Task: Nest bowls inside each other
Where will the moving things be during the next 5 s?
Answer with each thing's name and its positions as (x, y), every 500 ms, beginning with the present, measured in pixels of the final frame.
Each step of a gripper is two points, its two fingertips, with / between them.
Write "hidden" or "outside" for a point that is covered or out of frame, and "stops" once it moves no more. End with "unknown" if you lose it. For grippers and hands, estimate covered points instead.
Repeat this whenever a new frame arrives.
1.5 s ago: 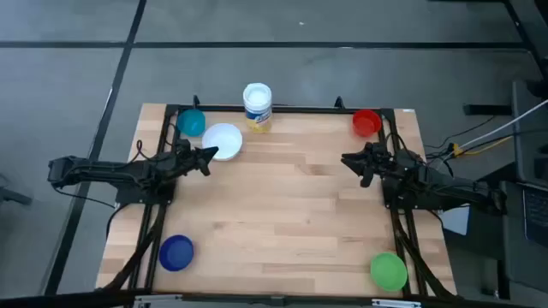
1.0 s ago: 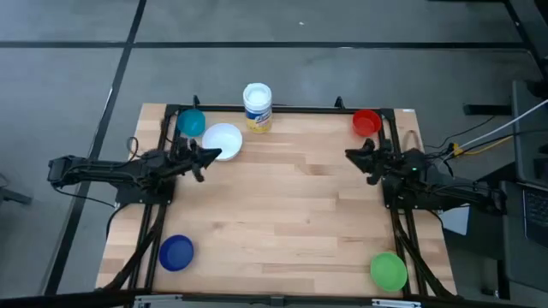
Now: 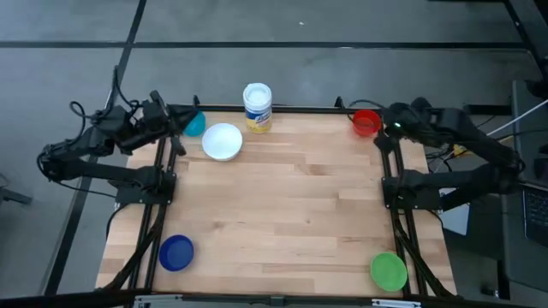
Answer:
red bowl: (366, 123) (366, 123) (366, 123) (366, 123) (366, 123) (366, 123) (366, 123) (366, 123) (366, 123) (340, 132) (307, 144)
robot's left gripper: (201, 111)/(201, 111) (202, 110)/(203, 111) (201, 107)/(201, 108) (215, 110)/(215, 110) (223, 118)/(223, 118) (211, 119)/(211, 120) (212, 119)/(212, 119) (212, 119)/(212, 119) (211, 119)/(211, 119) (211, 118)/(211, 118) (204, 121)/(204, 121)
robot's right gripper: (385, 126)/(390, 121) (365, 130)/(368, 128) (363, 124)/(367, 120) (366, 112)/(371, 108) (351, 119)/(355, 117) (355, 132)/(360, 129) (353, 135)/(358, 132) (353, 126)/(359, 123) (354, 133)/(359, 131) (348, 138)/(348, 137) (316, 165)/(316, 165)

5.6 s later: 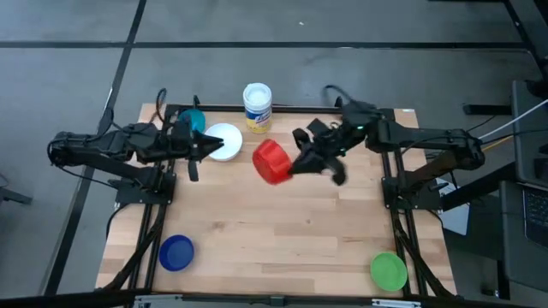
red bowl: (273, 162) (290, 183) (299, 200) (285, 200) (280, 195) (275, 193) stops
robot's left gripper: (223, 140)/(223, 143) (210, 151)/(206, 157) (239, 160)/(233, 164) (242, 174)/(235, 177) (248, 176)/(241, 179) (248, 178)/(241, 181) (250, 184)/(243, 187) (244, 188)/(244, 188) (240, 193)/(237, 194) (248, 186)/(237, 190) (256, 181)/(246, 185)
robot's right gripper: (289, 174)/(289, 174) (329, 200)/(329, 200) (333, 207)/(333, 207) (310, 204)/(310, 204) (308, 200)/(308, 200) (301, 200)/(301, 200) (296, 198)/(296, 198) (298, 194)/(296, 194) (298, 196)/(298, 196) (299, 198)/(299, 198) (304, 201)/(304, 201)

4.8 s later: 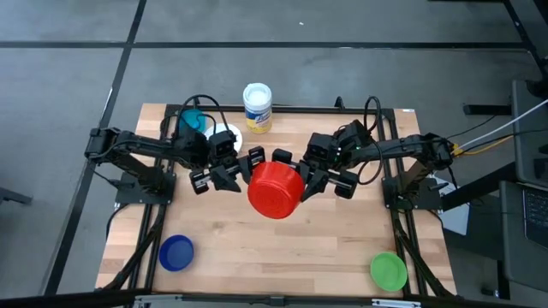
red bowl: (276, 190) (273, 196) (270, 193) (269, 191) (268, 193) (266, 192) (263, 191) (260, 190) (255, 173) (213, 157) (215, 141)
robot's left gripper: (252, 184)/(241, 189) (253, 182)/(242, 187) (250, 183)/(239, 188) (252, 181)/(241, 186) (245, 187)/(245, 187) (243, 188)/(239, 190) (245, 185)/(232, 191) (235, 194)/(234, 194) (219, 182)/(219, 182) (194, 175)/(194, 175) (219, 138)/(219, 138)
robot's right gripper: (301, 200)/(301, 200) (300, 202)/(300, 202) (297, 197)/(297, 197) (294, 196)/(294, 196) (292, 195)/(292, 195) (291, 196)/(291, 196) (290, 195)/(290, 195) (289, 192)/(289, 192) (297, 190)/(283, 184) (291, 184)/(277, 179) (332, 208)/(318, 206)

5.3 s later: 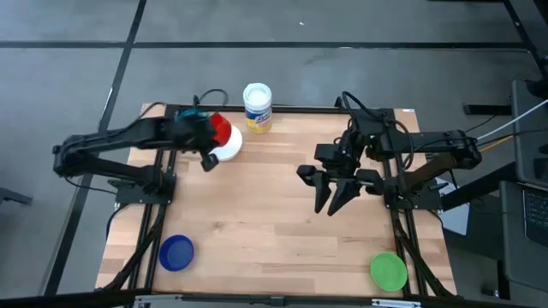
red bowl: (216, 131) (222, 139) stops
robot's left gripper: (219, 145)/(219, 145) (225, 149)/(225, 149) (231, 147)/(232, 149) (212, 122)/(216, 127) (192, 134)/(193, 135) (190, 133)/(194, 139) (195, 130)/(200, 137) (194, 125)/(199, 132) (195, 130)/(199, 136) (196, 135)/(197, 135) (206, 136)/(206, 136)
robot's right gripper: (329, 214)/(317, 212) (348, 213)/(335, 210) (350, 216)/(335, 213) (351, 219)/(335, 215) (356, 218)/(339, 214) (357, 212)/(340, 208) (355, 206)/(338, 201) (354, 205)/(337, 200) (358, 203)/(340, 198) (360, 206)/(342, 201) (372, 214)/(354, 210)

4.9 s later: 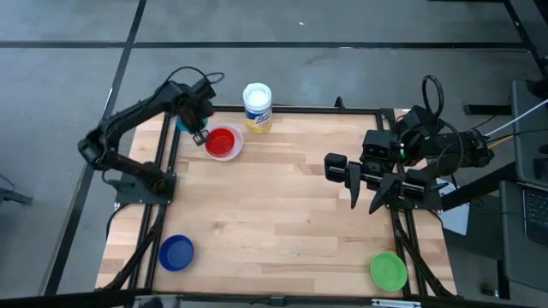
teal bowl: (192, 119) (214, 135) (220, 139) stops
dark blue bowl: (176, 252) (176, 252) (176, 252) (176, 252) (176, 252) (176, 253) (176, 258) (178, 258) (194, 236) (216, 159) (220, 139)
robot's left gripper: (199, 131)/(199, 131) (224, 147)/(224, 147) (223, 144)/(225, 148) (197, 182)/(199, 187) (173, 213)/(173, 219) (178, 232)/(177, 241) (179, 233)/(179, 241) (181, 238)/(181, 246) (198, 231)/(198, 232) (206, 151)/(206, 151) (211, 134)/(212, 134)
robot's right gripper: (370, 213)/(353, 208) (374, 217)/(356, 212) (376, 223)/(357, 217) (376, 224)/(358, 219) (377, 222)/(358, 216) (376, 220)/(357, 215) (375, 219)/(357, 213) (373, 217)/(355, 211) (376, 215)/(357, 209) (379, 218)/(360, 212) (379, 221)/(360, 214)

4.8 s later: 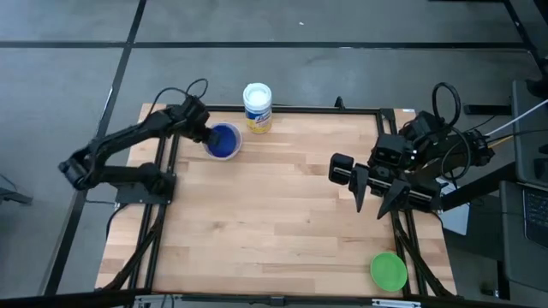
robot's left gripper: (214, 139)/(214, 139) (210, 130)/(211, 130) (211, 124)/(214, 126) (209, 125)/(210, 125) (214, 122)/(214, 122) (237, 115)/(237, 115) (248, 160)/(248, 162) (250, 154)/(250, 156) stops
robot's right gripper: (378, 218)/(359, 211) (381, 226)/(362, 219) (382, 228)/(363, 221) (382, 229)/(363, 221) (383, 230)/(364, 222) (383, 232)/(364, 224) (368, 249)/(367, 242) (390, 278)/(392, 269) (382, 268)/(386, 257) (373, 261)/(376, 250) (377, 277)/(378, 268)

